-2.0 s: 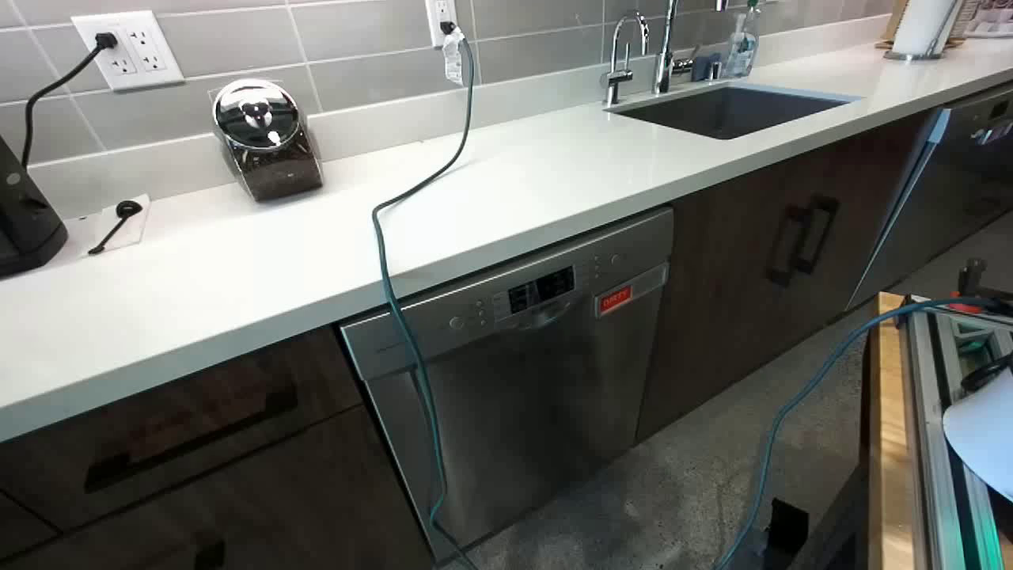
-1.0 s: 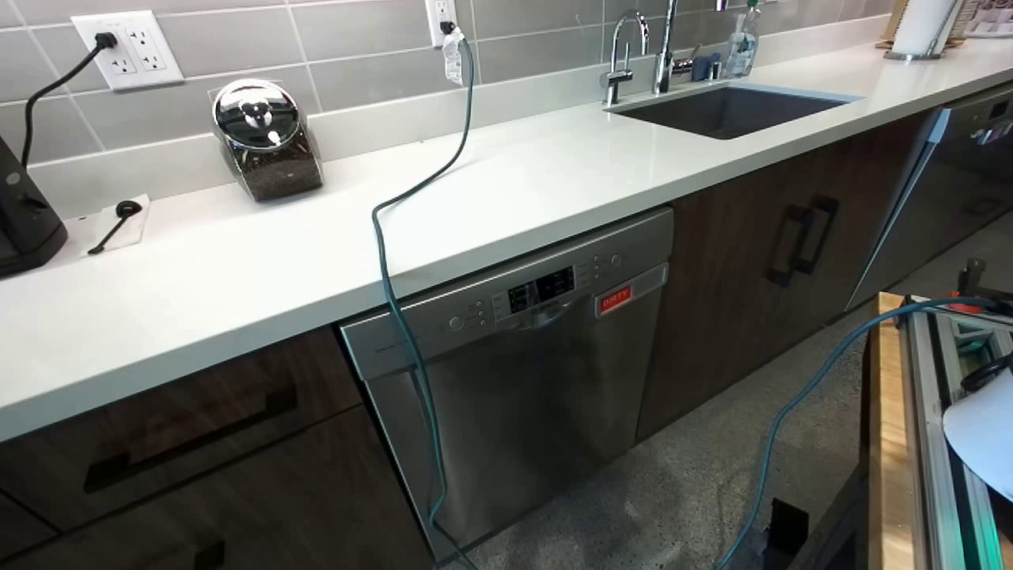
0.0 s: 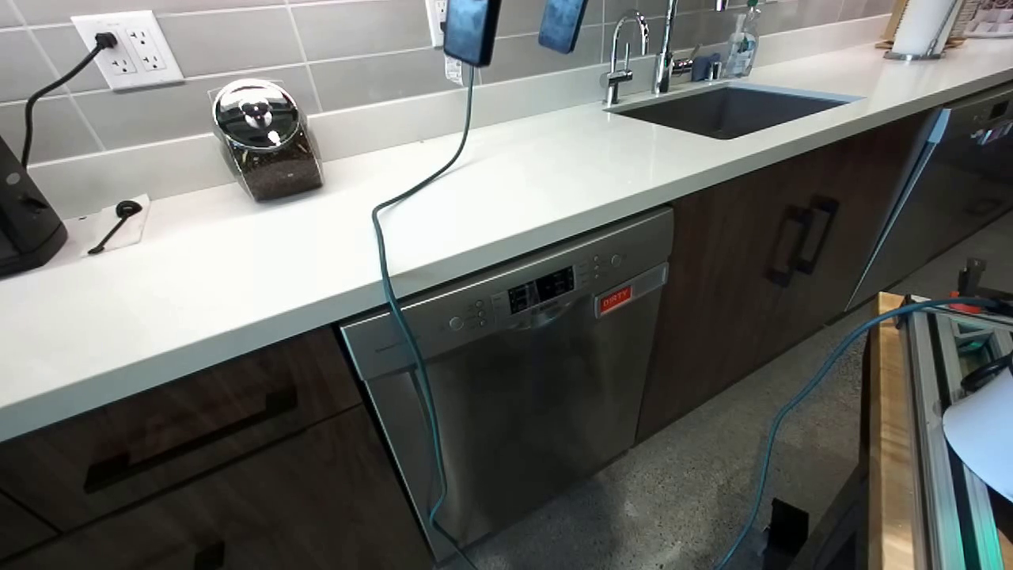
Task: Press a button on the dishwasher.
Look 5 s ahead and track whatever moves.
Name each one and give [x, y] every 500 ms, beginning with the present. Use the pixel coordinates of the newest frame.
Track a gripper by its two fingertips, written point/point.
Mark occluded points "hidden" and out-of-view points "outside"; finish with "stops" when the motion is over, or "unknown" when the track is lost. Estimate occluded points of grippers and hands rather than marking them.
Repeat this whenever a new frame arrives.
gripper: [550, 50]/[471, 65] [546, 56]/[464, 70] [579, 73]/[503, 106] [639, 143]/[566, 195] [602, 228]/[531, 271] [586, 275]/[518, 317] [586, 272]/[518, 313] [573, 296]/[516, 337] [560, 315]/[508, 350] [538, 304]/[489, 335] [533, 304]/[484, 335]

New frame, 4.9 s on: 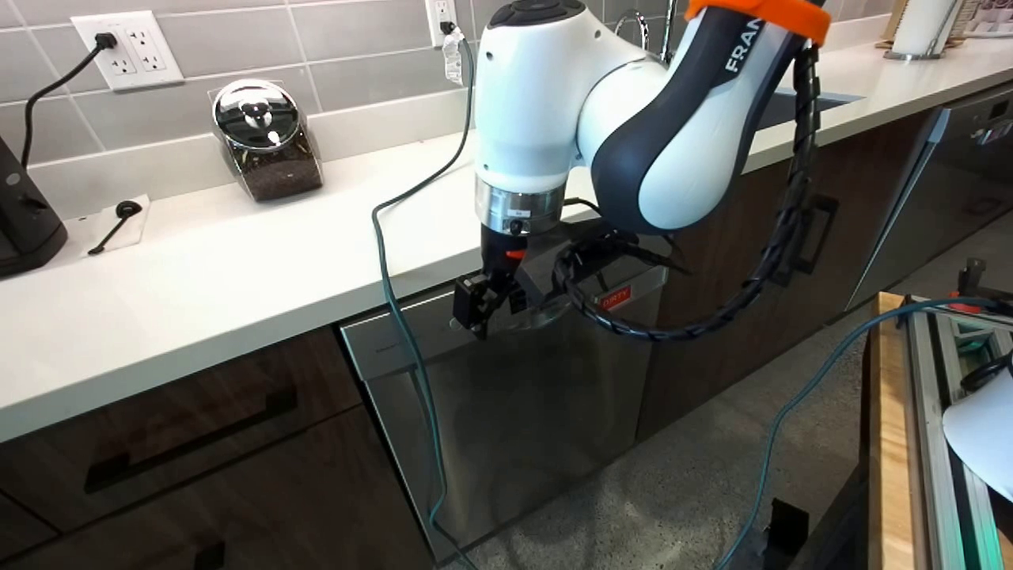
gripper: [532, 303]/[483, 334] [542, 307]/[499, 335] [530, 316]/[514, 325] [518, 321]/[517, 321] [511, 321]/[511, 322] [509, 318]/[509, 318] stops

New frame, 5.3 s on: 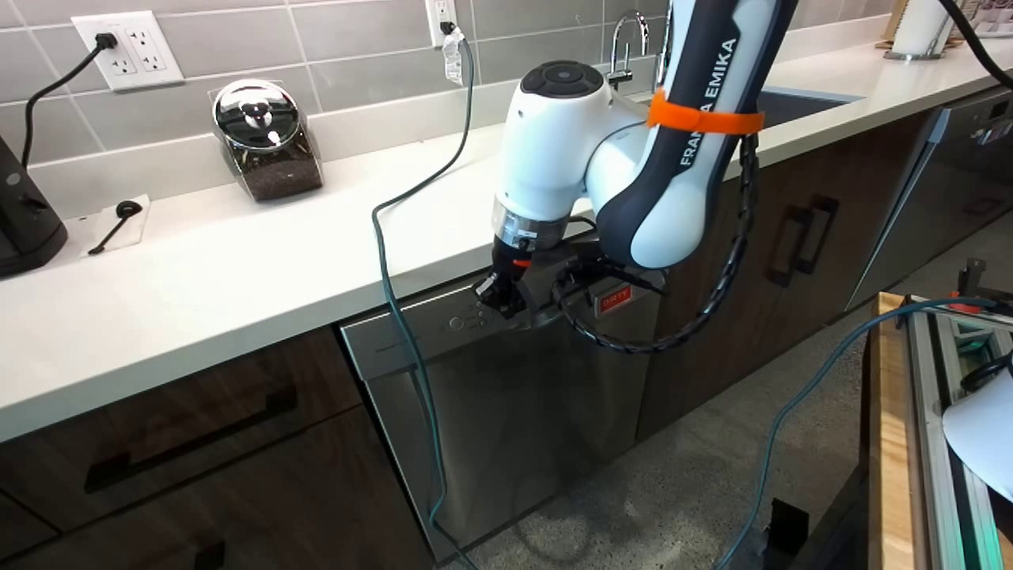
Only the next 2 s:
gripper: [507, 314]/[506, 314] [516, 315]/[516, 316] [548, 320]/[526, 332] [585, 309]/[537, 338] [583, 290]/[532, 320]

